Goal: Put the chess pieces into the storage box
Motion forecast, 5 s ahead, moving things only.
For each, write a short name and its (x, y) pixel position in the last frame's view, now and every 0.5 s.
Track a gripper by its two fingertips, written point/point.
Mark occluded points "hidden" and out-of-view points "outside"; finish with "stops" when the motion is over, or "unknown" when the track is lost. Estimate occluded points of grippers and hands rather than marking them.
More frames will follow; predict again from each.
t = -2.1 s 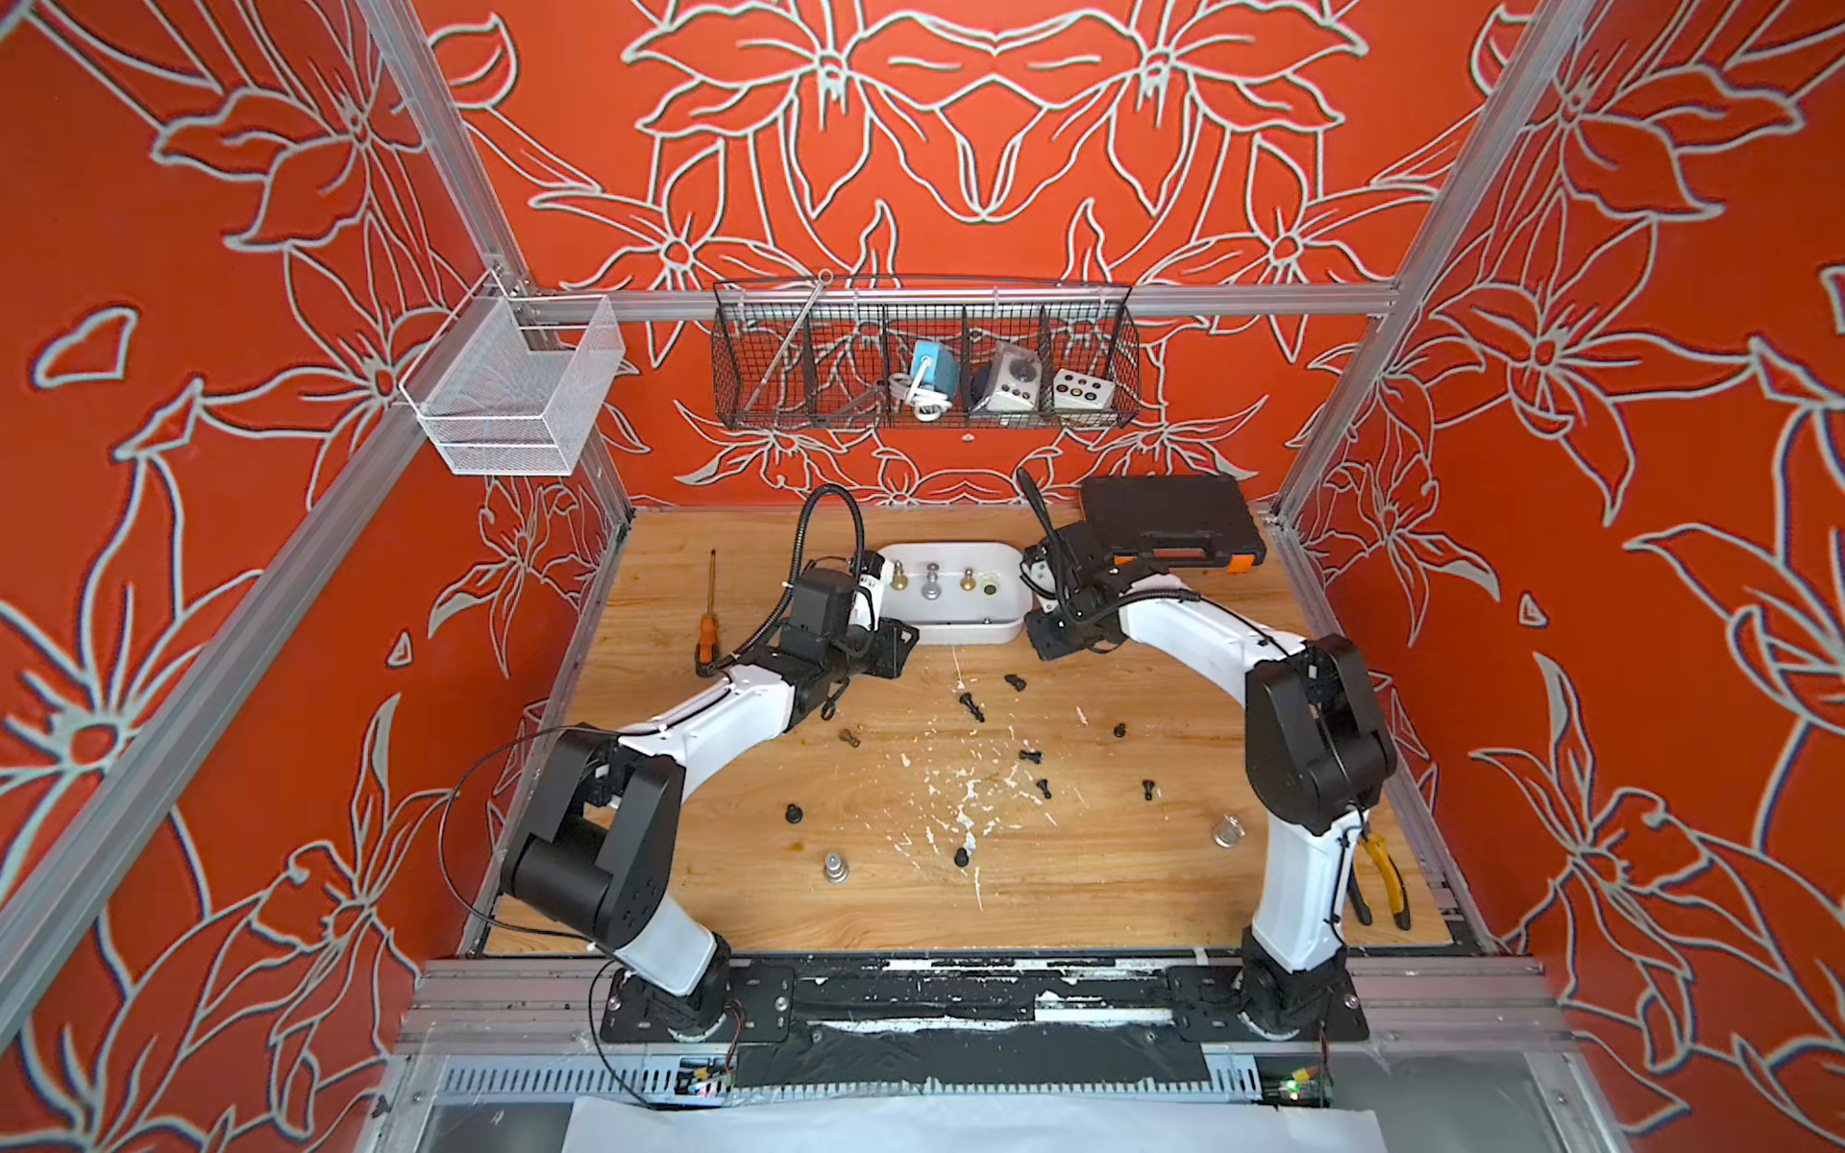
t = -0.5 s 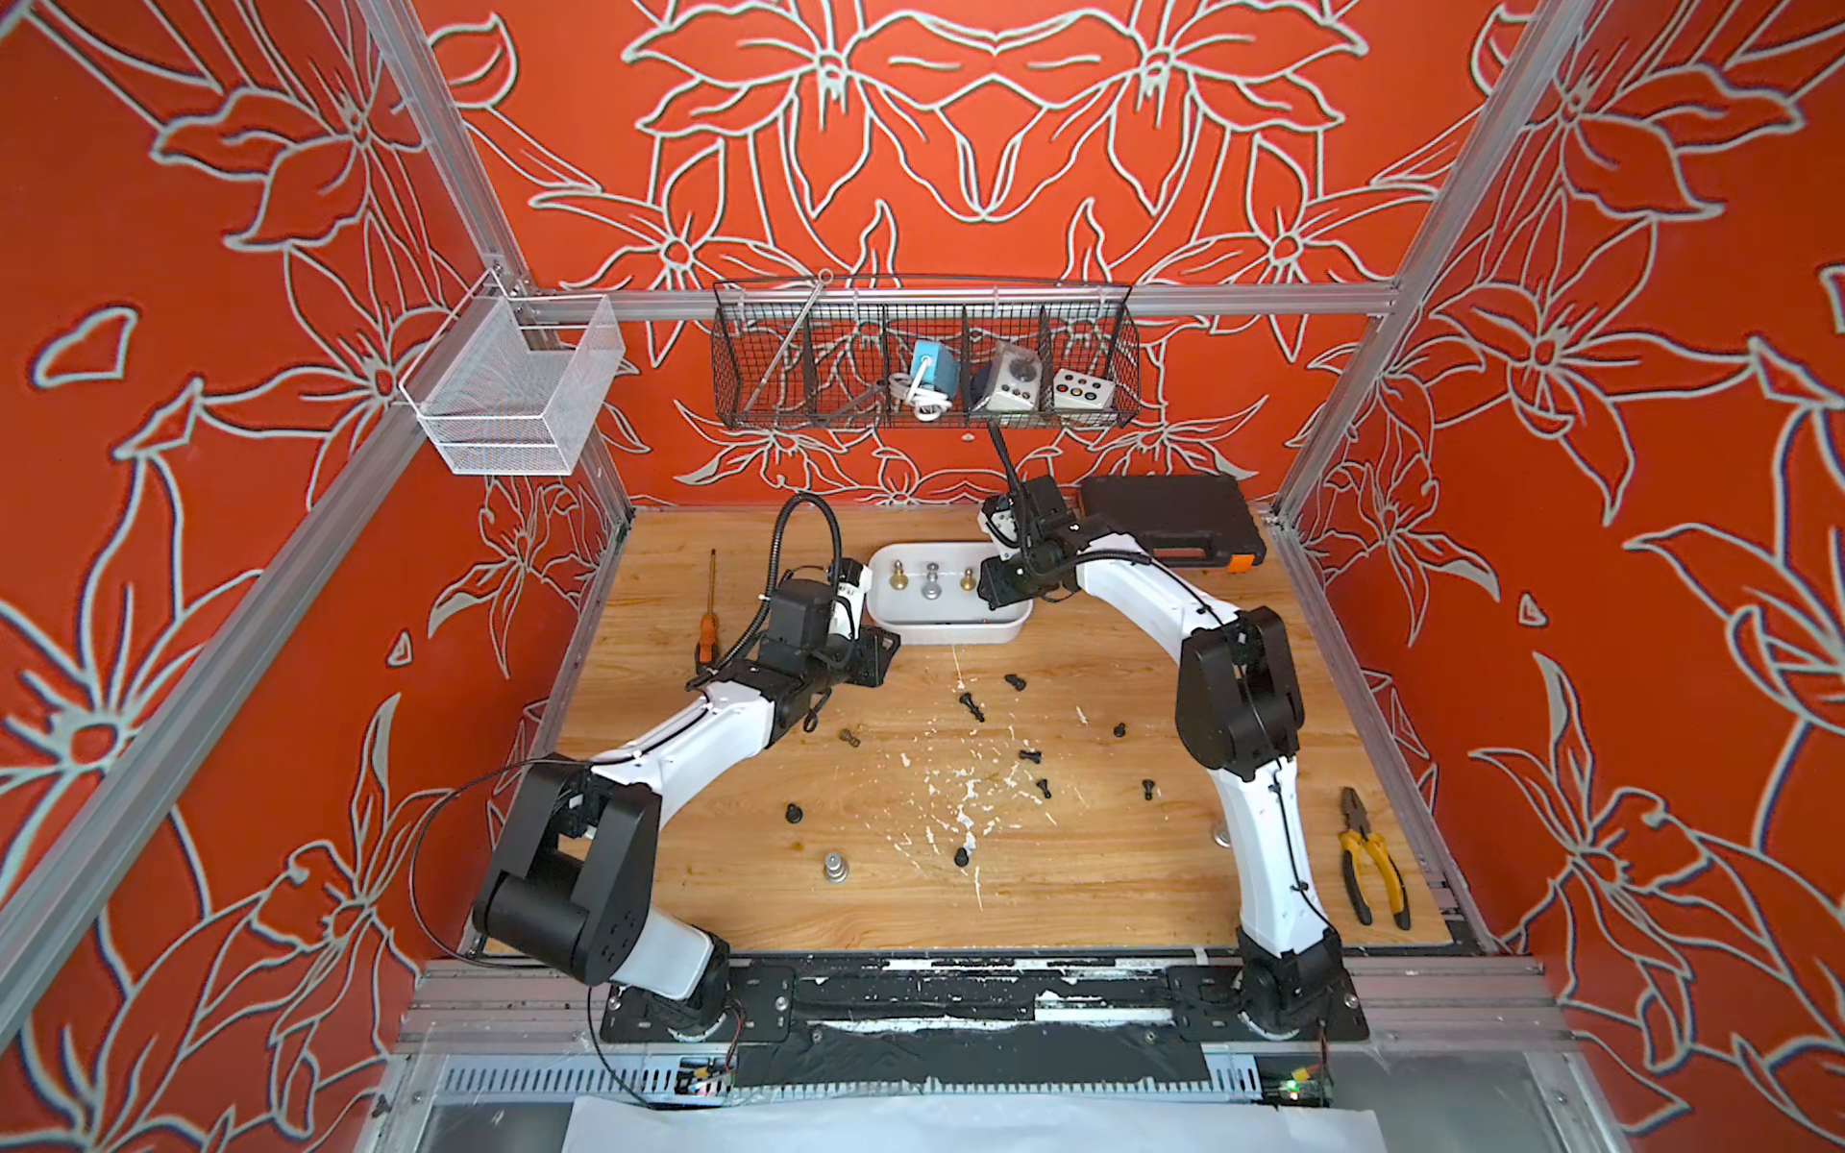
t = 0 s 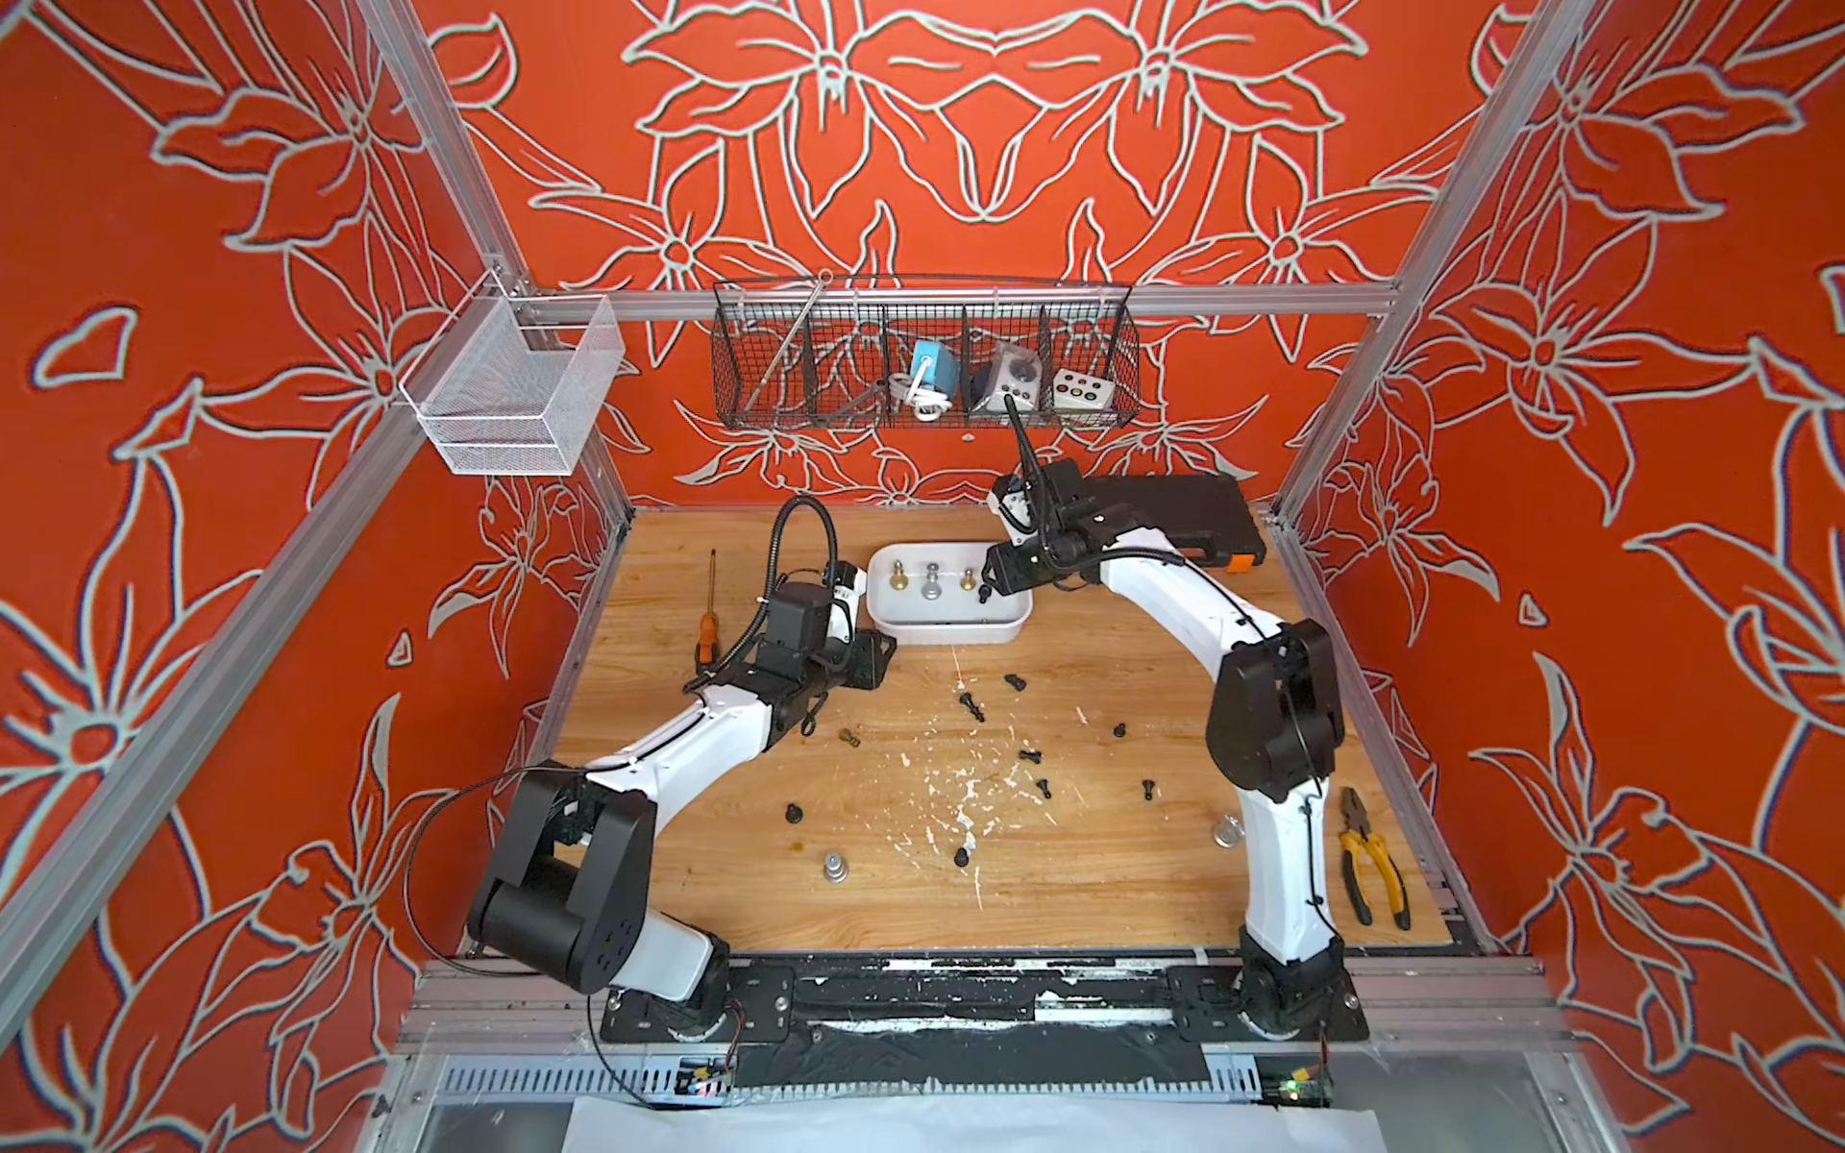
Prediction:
robot's left gripper: (873, 642)/(894, 644) (849, 673)/(875, 669) (842, 717)/(870, 708) (848, 738)/(874, 730) (840, 741)/(866, 734) (845, 735)/(864, 730) (850, 733)/(862, 730) (860, 724)/(869, 722) (899, 638)/(909, 636) (928, 605)/(937, 604) (902, 595)/(912, 592)
robot's right gripper: (984, 576)/(1010, 569) (1014, 619)/(1044, 609) (1044, 683)/(1076, 674) (1049, 693)/(1080, 684) stops

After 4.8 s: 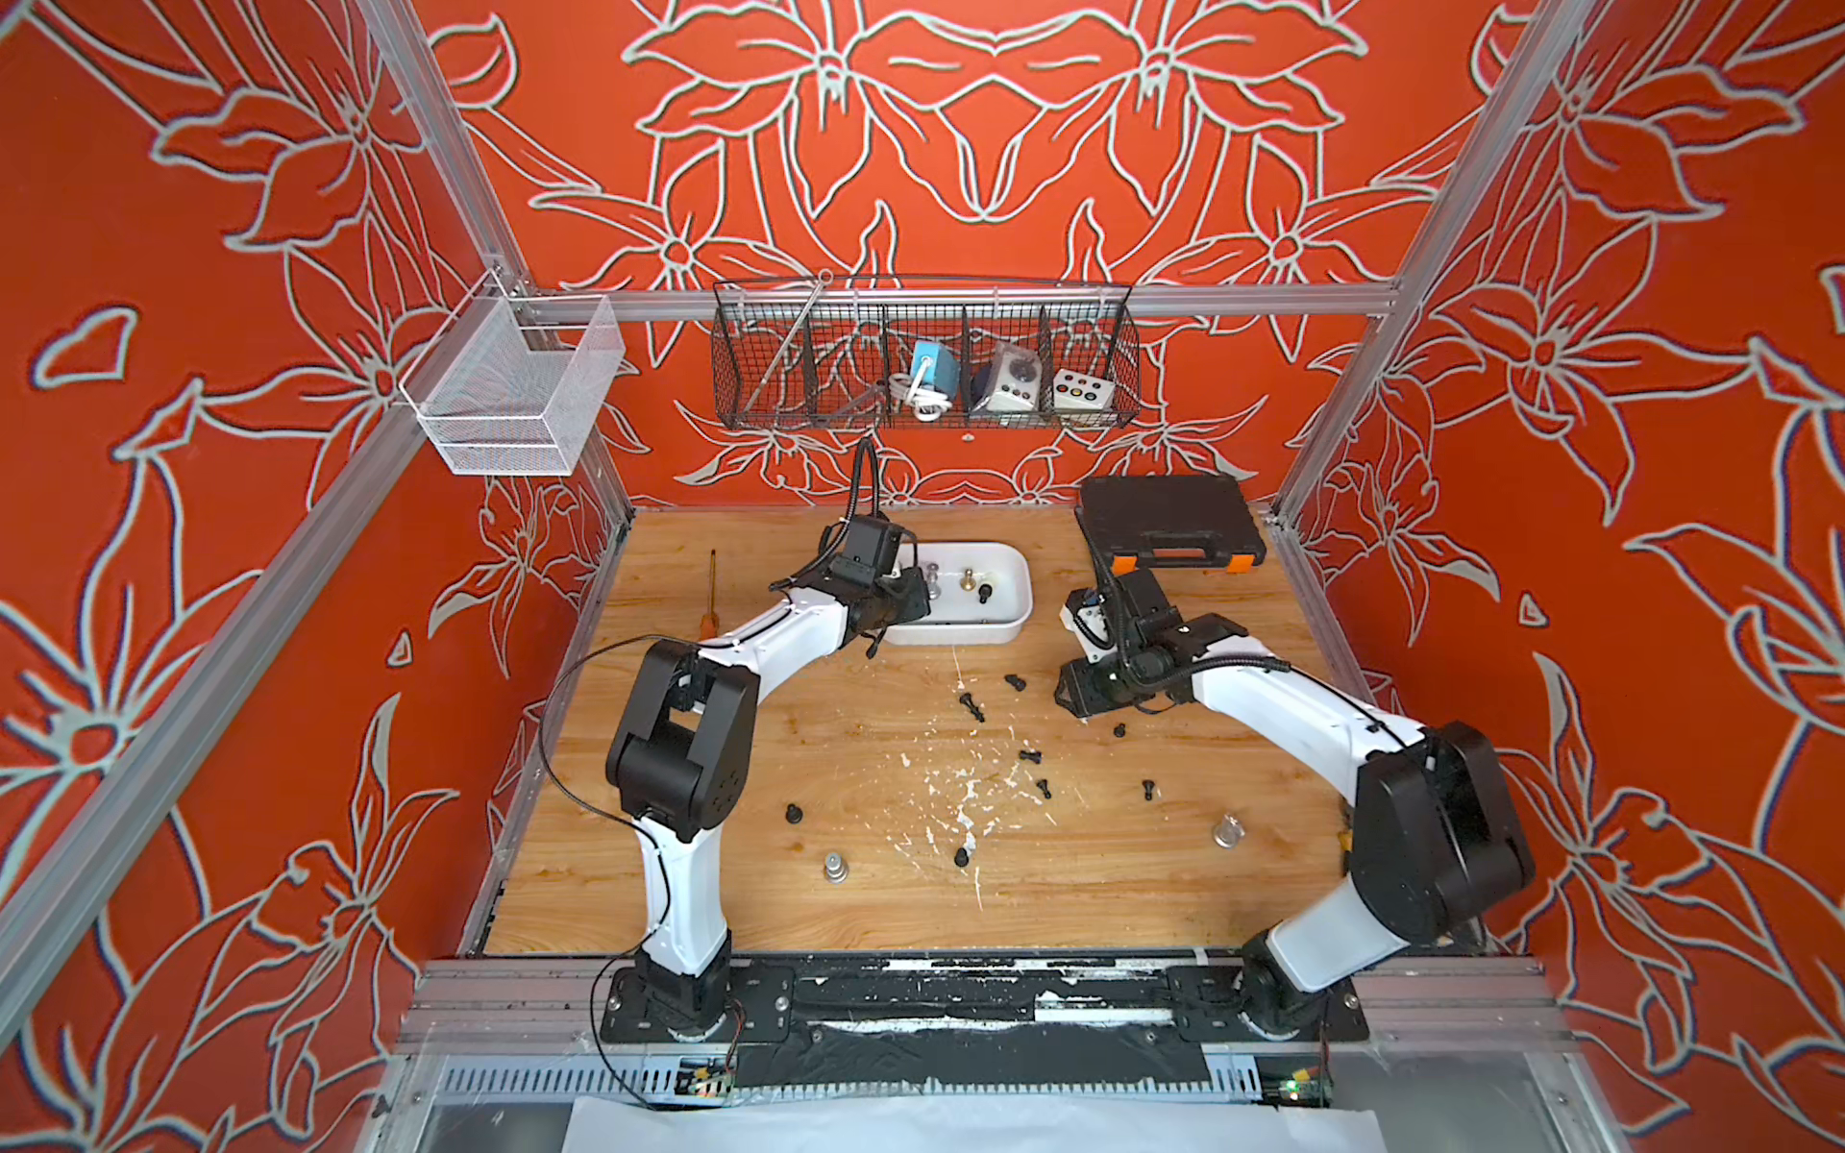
robot's left gripper: (913, 597)/(922, 595) (900, 596)/(919, 591) (890, 608)/(911, 602) (874, 595)/(896, 588) (838, 636)/(862, 629) (805, 678)/(833, 668) (794, 706)/(822, 695) stops
robot's right gripper: (1057, 698)/(1084, 692) (1058, 698)/(1085, 692) (1059, 696)/(1086, 691) (1059, 698)/(1087, 693) (1059, 699)/(1086, 694) (1056, 704)/(1083, 698) (1054, 711)/(1079, 704) (1029, 747)/(1051, 734) (1021, 766)/(1037, 749) stops

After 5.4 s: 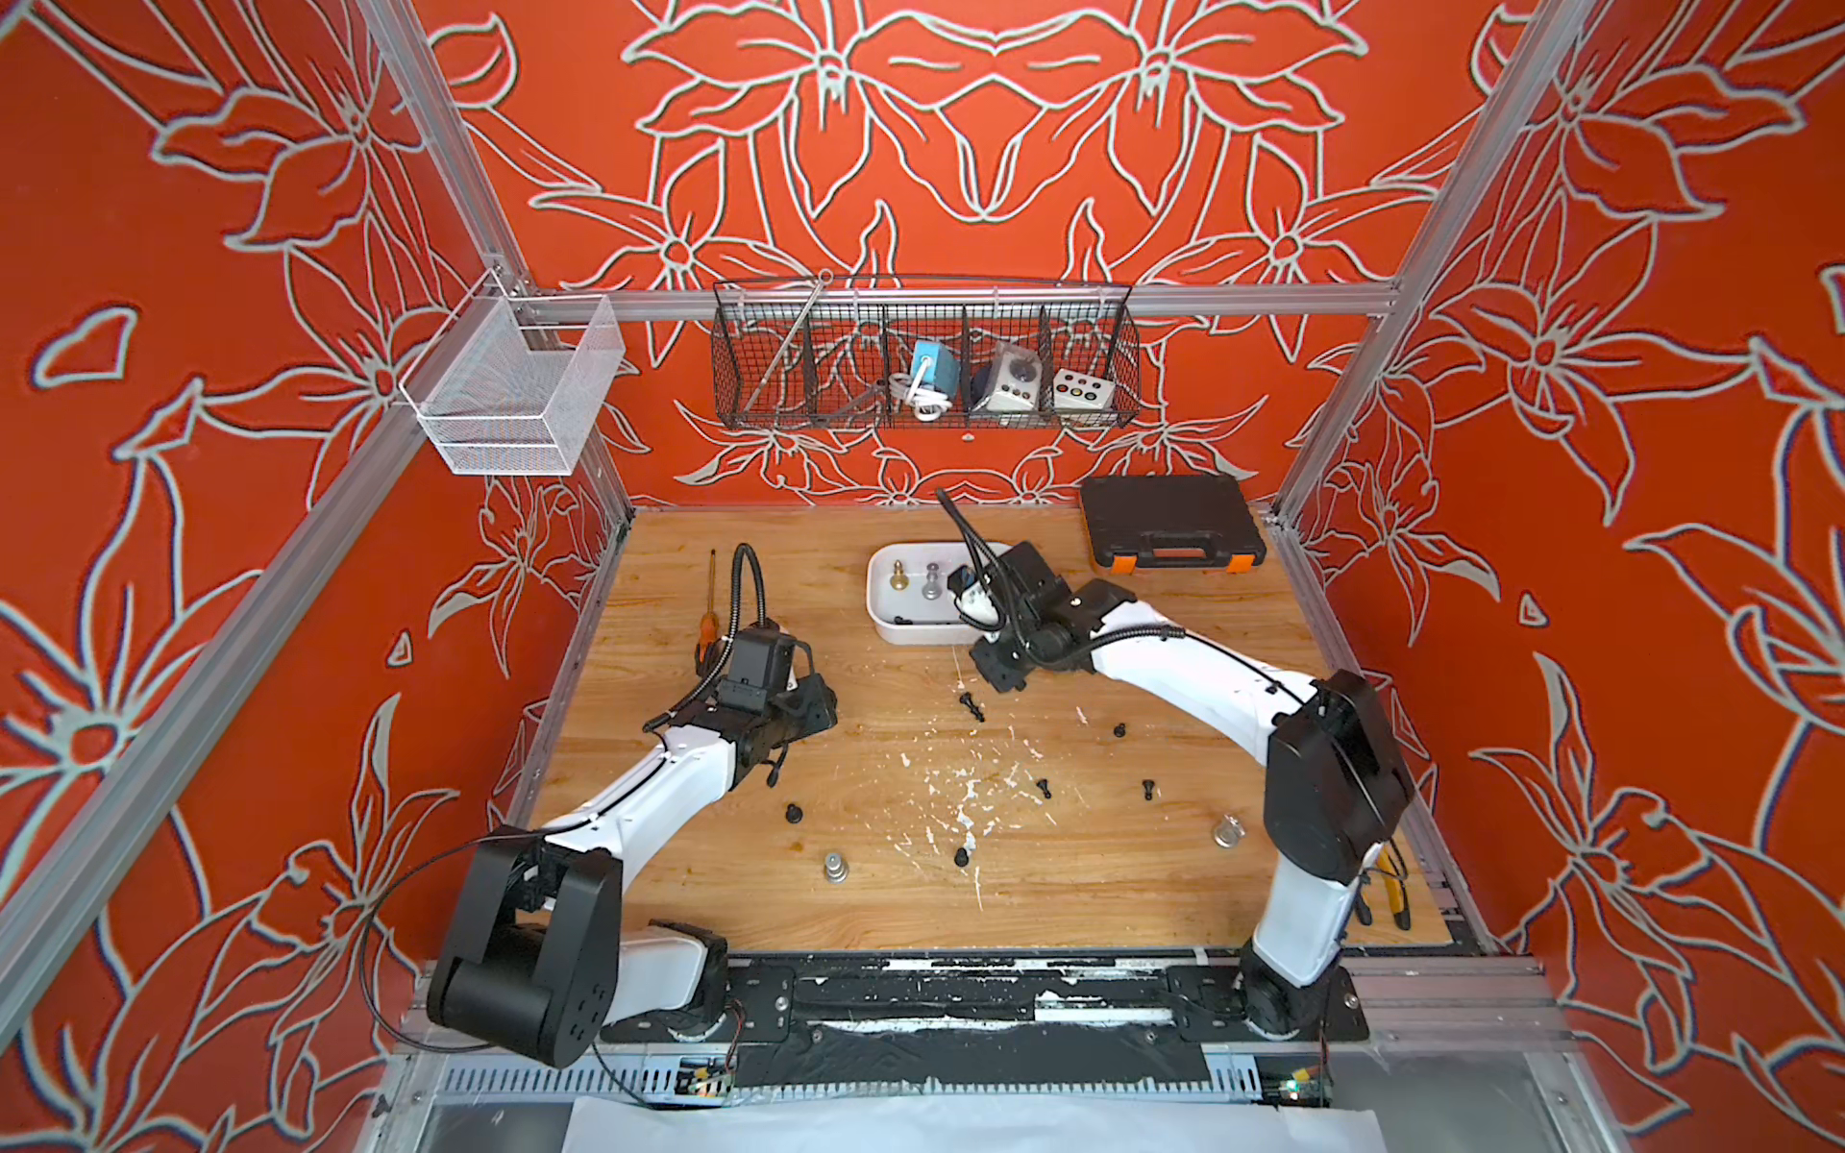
robot's left gripper: (805, 708)/(833, 698) (812, 709)/(839, 698) (815, 710)/(841, 699) (816, 711)/(842, 700) (830, 703)/(857, 694) (904, 687)/(934, 686) (953, 692)/(982, 695) (959, 698)/(984, 702) (959, 698)/(979, 702) stops
robot's right gripper: (984, 663)/(992, 656) (977, 595)/(985, 591) (969, 599)/(986, 594) (973, 598)/(998, 590) (1006, 608)/(1034, 601) (1067, 657)/(1098, 653) (1092, 675)/(1125, 673) stops

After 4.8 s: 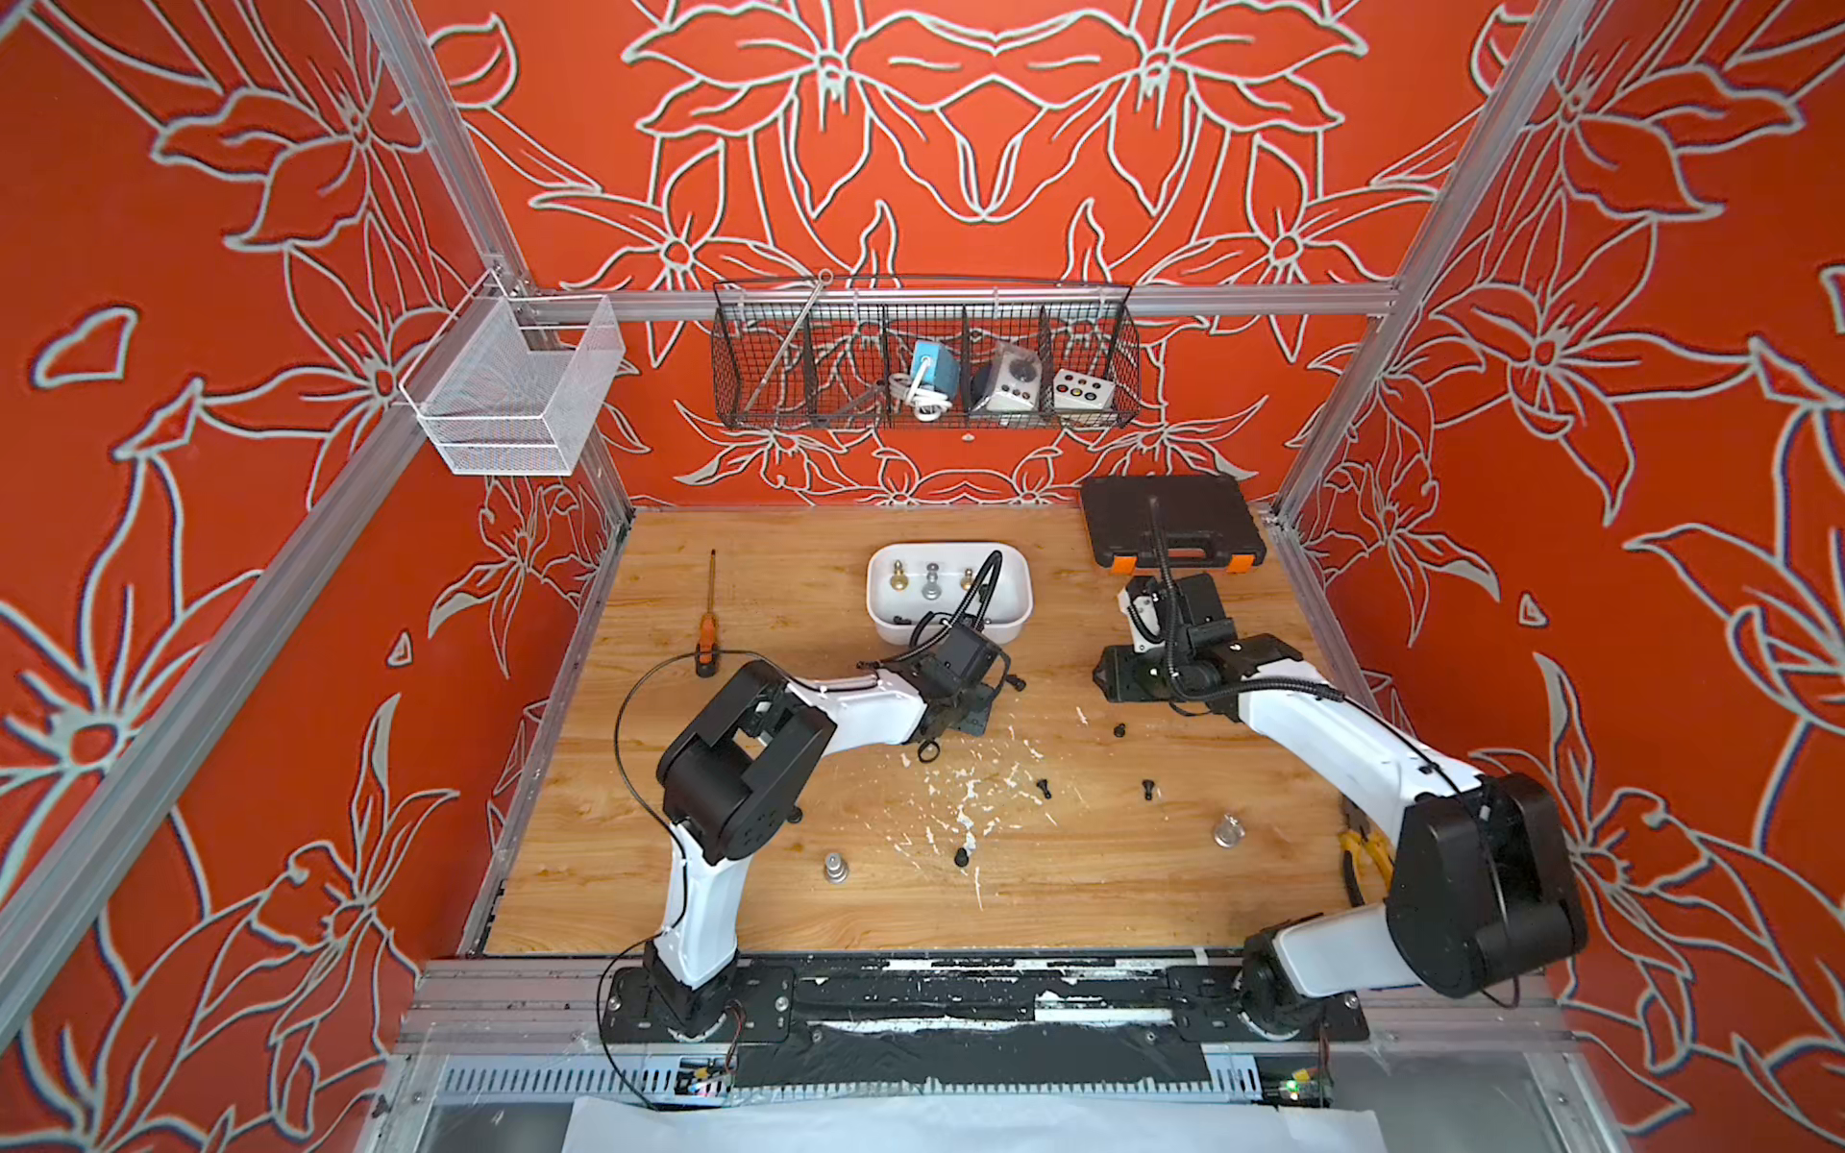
robot's left gripper: (960, 697)/(969, 700) (965, 676)/(974, 679) (939, 585)/(947, 586) (922, 580)/(932, 581) (913, 588)/(932, 588) (909, 575)/(931, 576) (886, 600)/(909, 601) (885, 611)/(909, 614) stops
robot's right gripper: (1094, 676)/(1127, 675) (1094, 676)/(1127, 675) (1095, 676)/(1127, 675) (1097, 677)/(1130, 677) (1098, 677)/(1131, 677) (1095, 676)/(1128, 675) (1065, 681)/(1095, 675) (1020, 688)/(1044, 676) (1013, 690)/(1032, 680) (1008, 693)/(1024, 683) (1009, 690)/(1018, 685)

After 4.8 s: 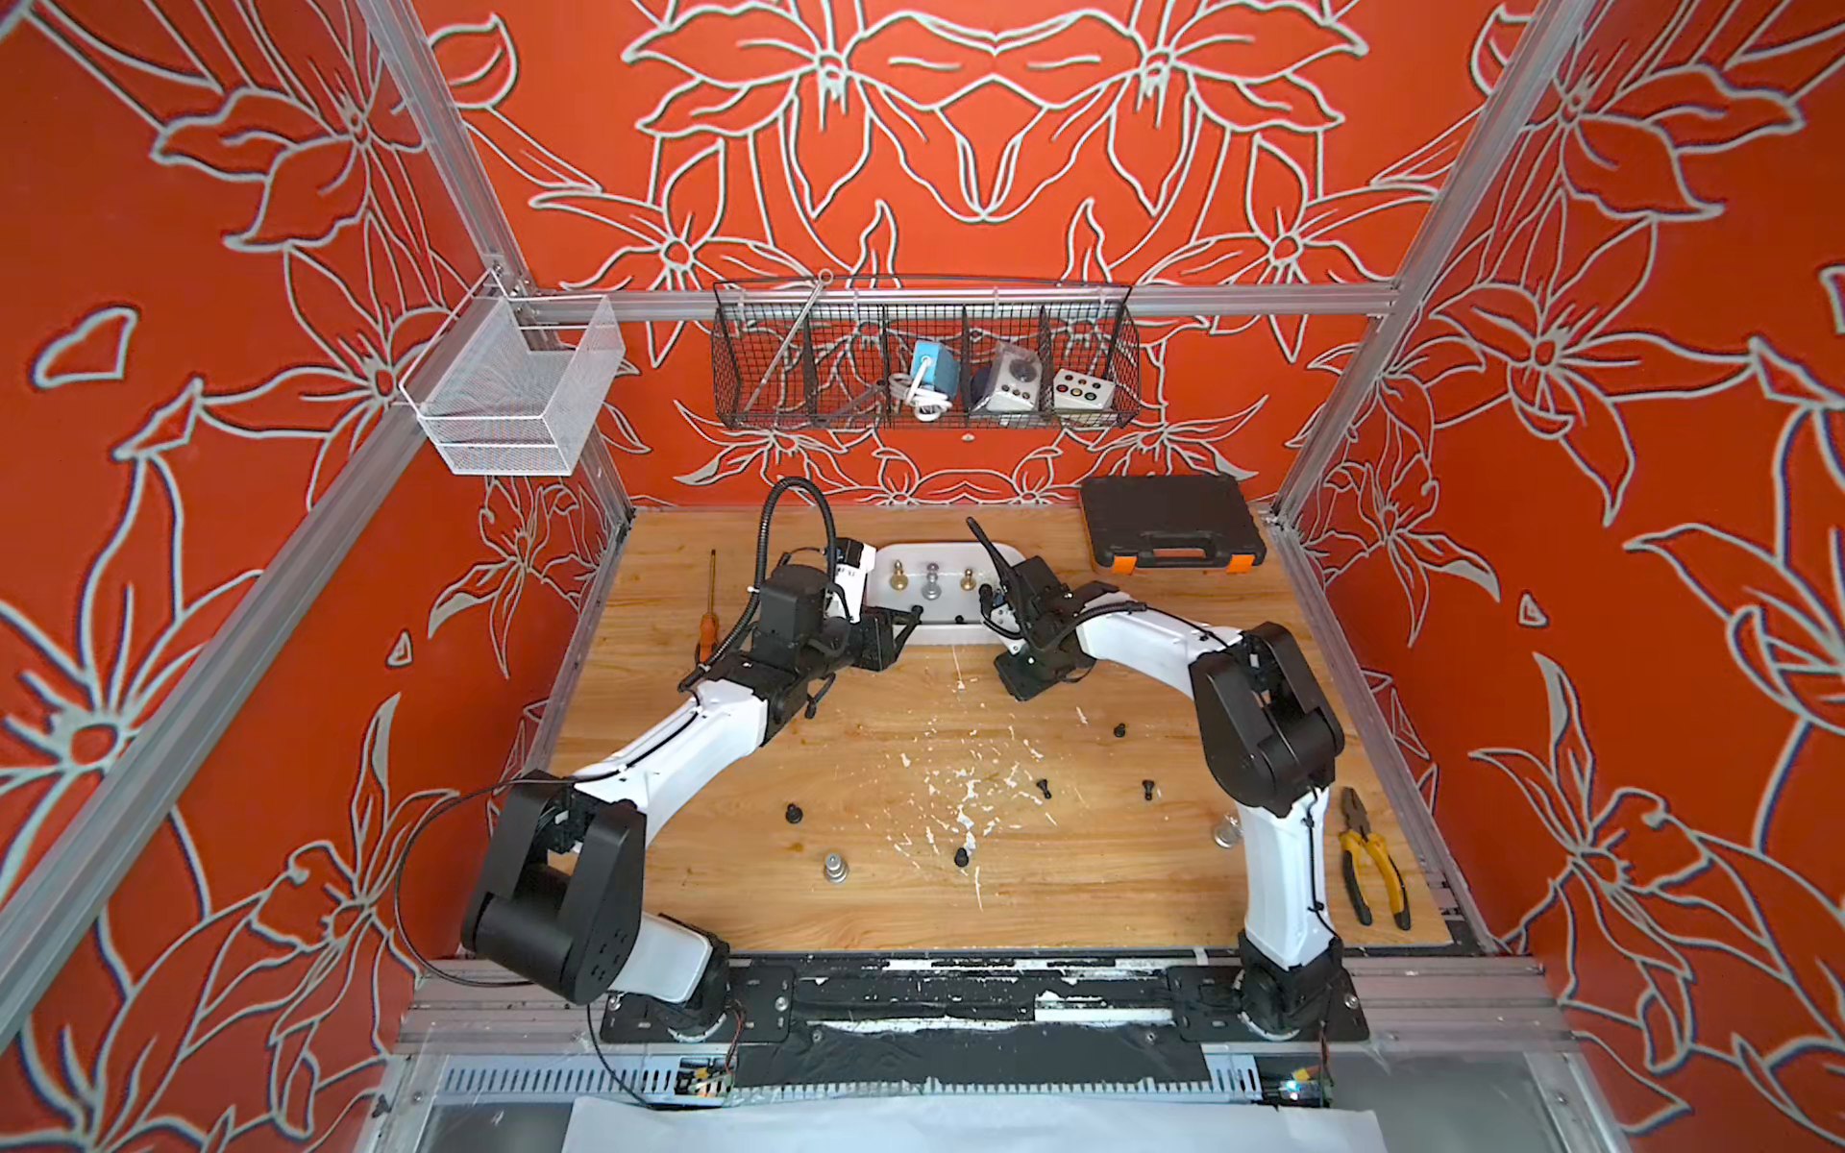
robot's left gripper: (892, 616)/(915, 619) (893, 617)/(915, 620) (892, 615)/(914, 618) (887, 620)/(910, 623) (883, 625)/(907, 630) (883, 625)/(906, 629) (883, 626)/(906, 630) (866, 645)/(891, 647) (820, 688)/(847, 684) (785, 759)/(815, 749) (766, 793)/(796, 779)
robot's right gripper: (1008, 691)/(1019, 684) (1008, 689)/(1017, 685) (1002, 665)/(1010, 660) (975, 613)/(983, 609) (969, 619)/(978, 615) (969, 617)/(985, 612) (967, 616)/(987, 610) (982, 611)/(1005, 604) (1006, 644)/(1029, 637) (1029, 662)/(1053, 656) (1034, 666)/(1058, 661)

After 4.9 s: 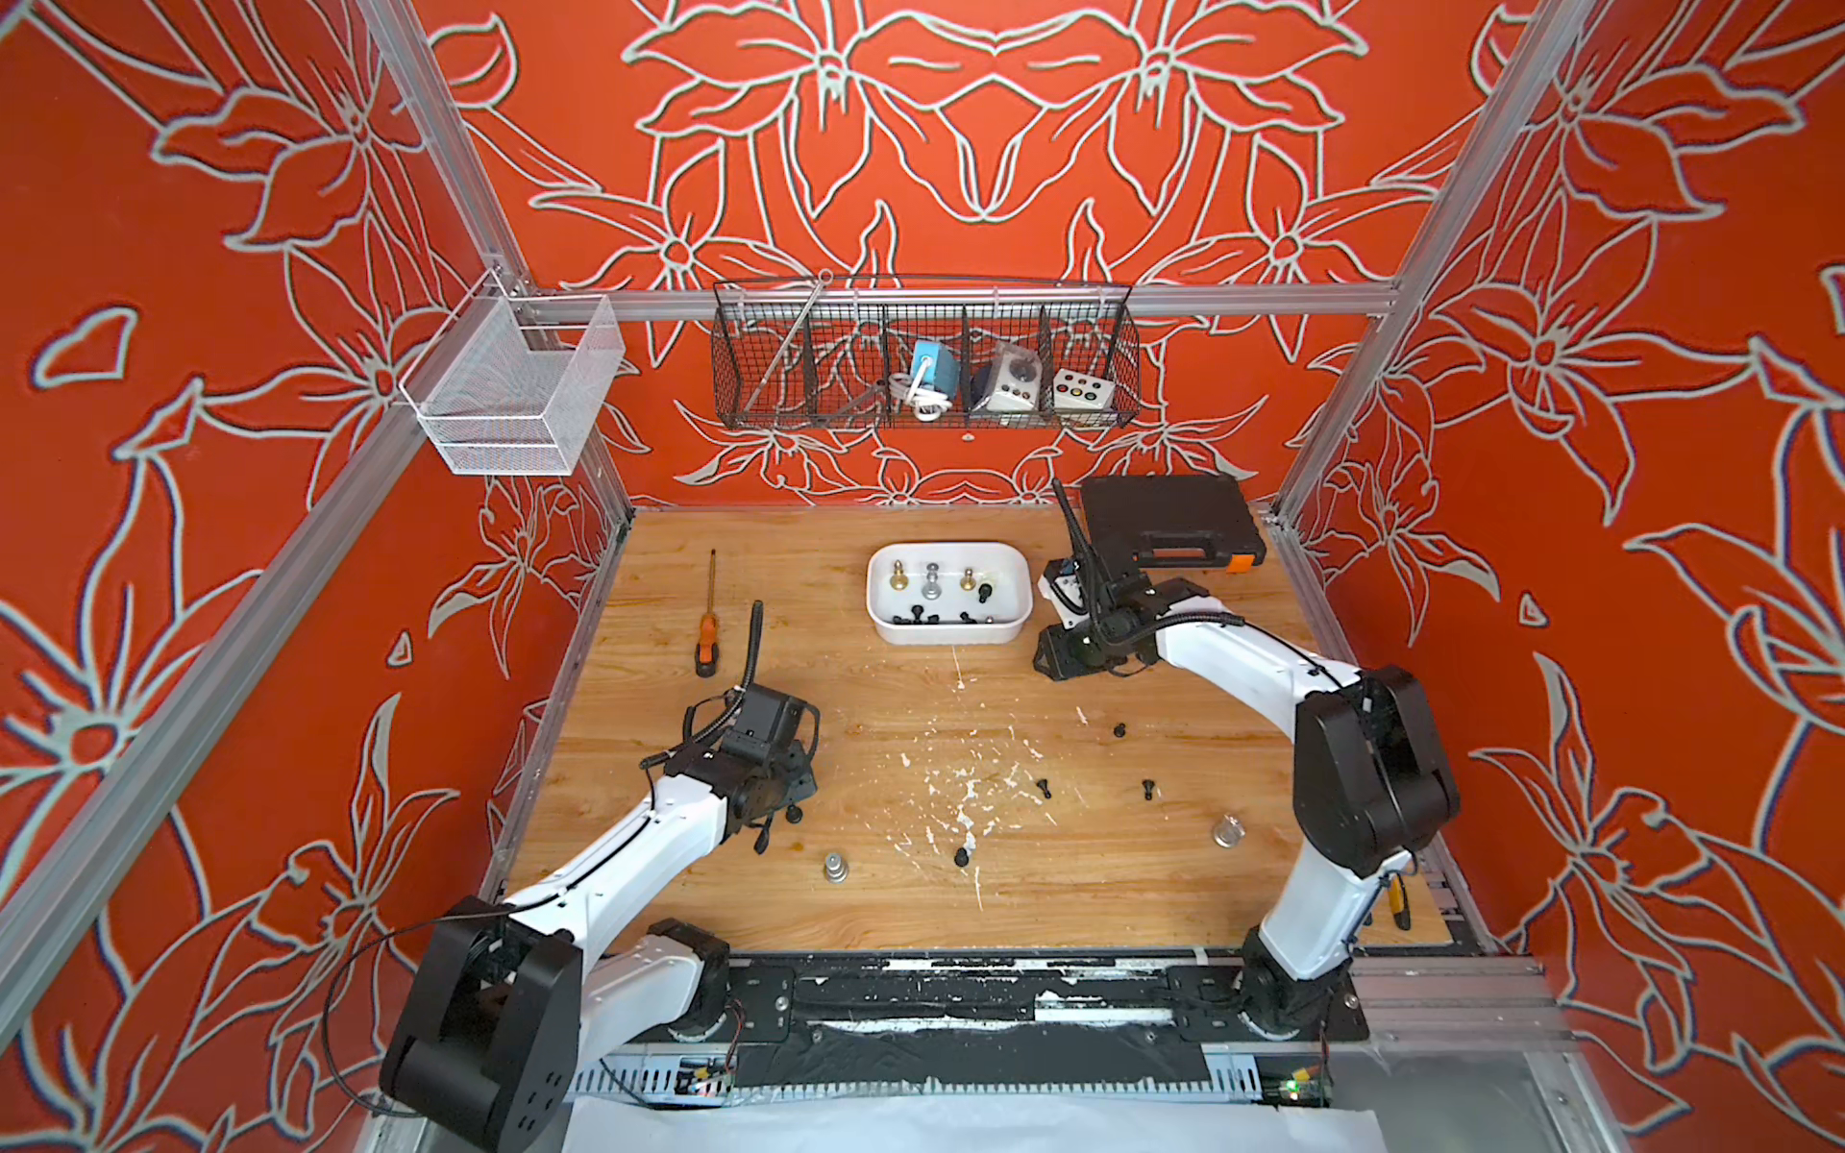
stout black chess piece: (793, 813) (793, 813) hidden hidden hidden hidden hidden hidden hidden hidden (917, 608)
robot's left gripper: (768, 785)/(797, 772) (769, 800)/(794, 788) (780, 807)/(801, 798) (788, 812)/(801, 807) (792, 805)/(798, 803) (827, 726)/(832, 724) (896, 620)/(900, 619) (927, 585)/(931, 583) (923, 590)/(937, 587) (921, 592)/(936, 589) (917, 578)/(933, 574)
robot's right gripper: (1035, 665)/(1059, 660) (1036, 668)/(1059, 664) (1040, 668)/(1064, 665) (1043, 668)/(1066, 665) (1044, 669)/(1068, 666) (1049, 670)/(1073, 667) (1064, 688)/(1089, 686) (1070, 690)/(1095, 688) (1074, 690)/(1101, 688) stops

